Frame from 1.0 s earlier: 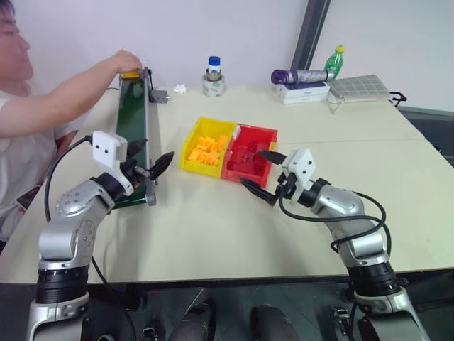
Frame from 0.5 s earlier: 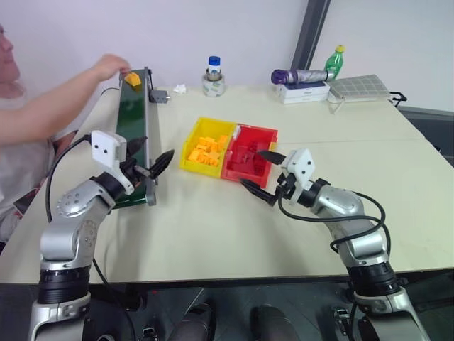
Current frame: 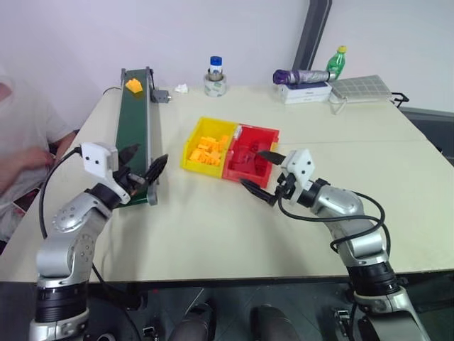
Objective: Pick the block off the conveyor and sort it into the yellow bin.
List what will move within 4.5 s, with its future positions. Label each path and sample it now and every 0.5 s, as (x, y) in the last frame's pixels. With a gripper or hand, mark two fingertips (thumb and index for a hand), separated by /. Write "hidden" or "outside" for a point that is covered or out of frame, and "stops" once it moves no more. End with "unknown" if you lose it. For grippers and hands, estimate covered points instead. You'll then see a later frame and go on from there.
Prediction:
yellow toy block: (134, 86) (135, 93) (131, 102) (131, 112) (134, 121) (135, 132) (136, 137) (149, 137) (177, 138) (204, 139)
left gripper: (140, 143)/(167, 154) (109, 170)/(143, 171) (109, 171)/(146, 173) (109, 171)/(146, 173) (117, 151)/(148, 150) (116, 137)/(145, 134) (125, 140)/(147, 137) (142, 136)/(160, 135) (172, 131)/(194, 135) (201, 126)/(228, 136)
human hand: (50, 156)/(53, 163) (17, 202)/(23, 216) (13, 206)/(20, 218) (13, 206)/(20, 219) (17, 203)/(24, 216) (18, 203)/(26, 216) (18, 202)/(26, 215) (17, 204)/(24, 217) (12, 208)/(19, 220) (7, 212)/(14, 224)

